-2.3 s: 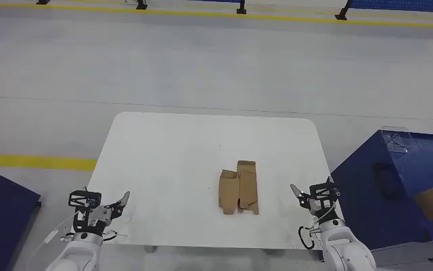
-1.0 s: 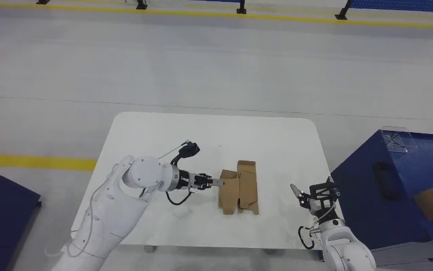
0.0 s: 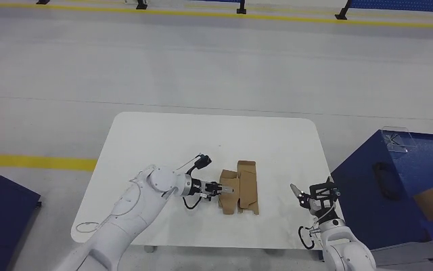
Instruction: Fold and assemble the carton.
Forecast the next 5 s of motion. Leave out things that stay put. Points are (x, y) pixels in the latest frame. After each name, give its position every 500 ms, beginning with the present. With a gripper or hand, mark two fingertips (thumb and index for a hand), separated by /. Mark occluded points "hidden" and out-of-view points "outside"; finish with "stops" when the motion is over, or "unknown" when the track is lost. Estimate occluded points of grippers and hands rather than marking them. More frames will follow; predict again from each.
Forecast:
brown cardboard carton: (239, 190) (245, 179) (251, 168) (247, 167) (227, 180) (238, 192) (244, 196) (248, 194) (251, 193) (249, 195) (247, 197)
robot's left gripper: (214, 194)/(234, 190) (225, 195)/(237, 191) (239, 179)/(239, 179) (227, 180)/(227, 181) (210, 194)/(210, 194) (219, 202)/(219, 202) (230, 209)/(230, 209) (198, 190)/(191, 197) (188, 190)/(176, 199) stops
robot's right gripper: (289, 186)/(329, 178) (289, 186)/(329, 178) (289, 186)/(329, 178) (289, 186)/(329, 178) (280, 193)/(314, 180) (290, 202)/(275, 198) (262, 207)/(257, 204) (271, 201)/(270, 201) (269, 203)/(268, 203) (277, 217)/(276, 217) (277, 198)/(277, 199)

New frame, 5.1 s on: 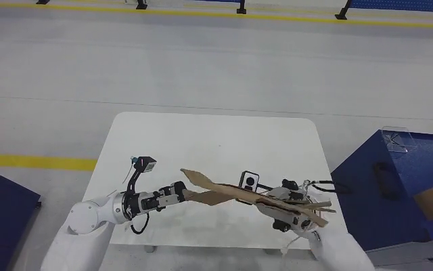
brown cardboard carton: (247, 197) (247, 190) (248, 182) (251, 177) (266, 182) (281, 186) (262, 177) (242, 168) (230, 163) (230, 165) (272, 149)
robot's right gripper: (270, 198)/(270, 199) (281, 177)/(281, 178) (263, 211)/(262, 211) (266, 197)/(266, 196) (310, 152)/(310, 151) (299, 176)/(300, 176) (262, 200)/(262, 200) (266, 151)/(266, 150) (249, 179)/(249, 179) (249, 179)/(249, 179) (264, 174)/(263, 175)

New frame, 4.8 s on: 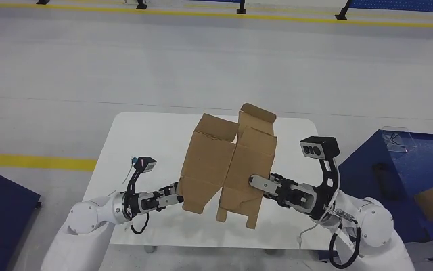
brown cardboard carton: (229, 165) (336, 124) (317, 100) (275, 130) (227, 173) (208, 188) (209, 198) (212, 202) (218, 193) (225, 183) (233, 187)
robot's left gripper: (188, 190)/(176, 199) (188, 190)/(176, 199) (188, 190)/(176, 199) (179, 175)/(164, 177) (193, 187)/(181, 180) (196, 185)/(195, 185) (196, 202)/(196, 203) (199, 203)/(199, 203) (201, 200)/(193, 208) (179, 169)/(189, 210) (212, 189)/(225, 240)
robot's right gripper: (248, 179)/(248, 179) (331, 147)/(331, 148) (336, 108)/(336, 109) (246, 168)/(245, 168) (226, 192)/(226, 192) (223, 191)/(223, 192) (258, 144)/(237, 178) (231, 169)/(231, 170) (234, 163)/(234, 164) (243, 159)/(243, 159) (243, 160)/(243, 160)

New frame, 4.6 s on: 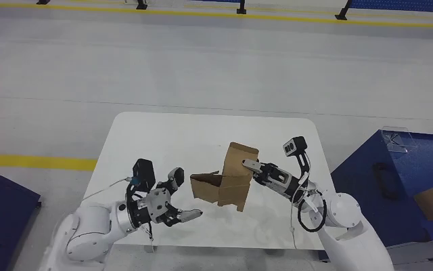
brown cardboard carton: (227, 182) (234, 188) (236, 181) (238, 180) (240, 167) (249, 170) (247, 174) (242, 180) (234, 184) (230, 185) (222, 175)
hand on the left: outside outside outside outside outside outside (363, 12)/(367, 14) (333, 17)/(336, 19) (283, 21)/(286, 24) (243, 17)/(247, 20) (196, 17)/(200, 20)
robot's left gripper: (186, 172)/(201, 216) (219, 196)/(230, 251) (232, 199)/(243, 253) (216, 192)/(229, 240) (213, 181)/(227, 237) (200, 164)/(232, 215) (198, 156)/(234, 202) (200, 151)/(238, 197) (216, 159)/(234, 179) (224, 168)/(224, 169) (212, 157)/(213, 157)
robot's right gripper: (242, 161)/(242, 161) (242, 161)/(242, 161) (233, 171)/(233, 171) (249, 159)/(249, 159) (258, 143)/(258, 144) (253, 147)/(252, 148) (248, 152)/(248, 153) (246, 155)/(246, 156) (241, 161)/(241, 161) (247, 153)/(233, 172) (281, 135)/(251, 170)

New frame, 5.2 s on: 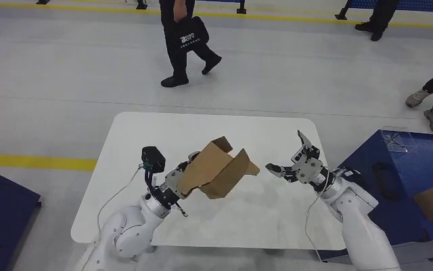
brown cardboard carton: (216, 169) (225, 178) (237, 192) (241, 196) (243, 187) (248, 175) (249, 177) (249, 179) (249, 182) (248, 186) (255, 175)
hand on the left: (174, 19)/(177, 22) (115, 20)/(118, 22) (85, 11)/(89, 14) (36, 15)/(40, 18) (5, 15)/(9, 18) outside outside outside outside outside outside
robot's left gripper: (208, 155)/(209, 156) (223, 174)/(223, 174) (236, 190)/(236, 190) (238, 192)/(238, 192) (215, 178)/(216, 169) (172, 153)/(175, 167) (197, 157)/(213, 183) (210, 164)/(206, 194) (218, 170)/(225, 192) (230, 175)/(236, 208) (224, 170)/(230, 202)
robot's right gripper: (300, 129)/(265, 167) (309, 155)/(267, 175) (279, 174)/(251, 189) (248, 182)/(243, 189) (245, 183)/(245, 183) (262, 159)/(262, 159) (264, 169)/(264, 169) (255, 178)/(255, 177) (258, 173)/(258, 173) (252, 179)/(252, 179) (259, 172)/(258, 172)

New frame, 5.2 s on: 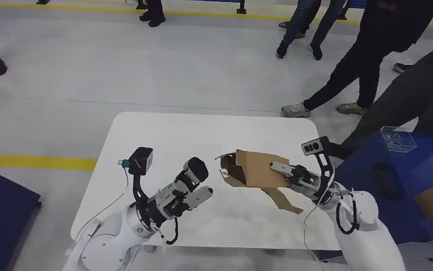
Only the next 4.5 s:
brown cardboard carton: (258, 171) (259, 180) (260, 183) (262, 179) (261, 168) (254, 179) (253, 176) (252, 173) stops
hand on the right: outside outside outside outside outside (418, 83)/(416, 92) (381, 81)/(380, 88) (345, 78)/(343, 85) (329, 71)/(329, 78) (319, 64)/(319, 70)
robot's left gripper: (206, 162)/(209, 193) (203, 168)/(214, 179) (210, 169)/(224, 177) (209, 165)/(223, 171) (209, 172)/(223, 188) (217, 173)/(235, 185) (207, 161)/(221, 175) (197, 163)/(213, 172) (206, 166)/(223, 177) (202, 165)/(219, 174)
robot's right gripper: (269, 164)/(269, 164) (276, 170)/(275, 170) (276, 175)/(275, 175) (277, 167)/(277, 167) (274, 161)/(274, 161) (264, 173)/(264, 173) (265, 160)/(265, 160) (266, 157)/(265, 157) (261, 167)/(260, 168) (259, 167)/(258, 168)

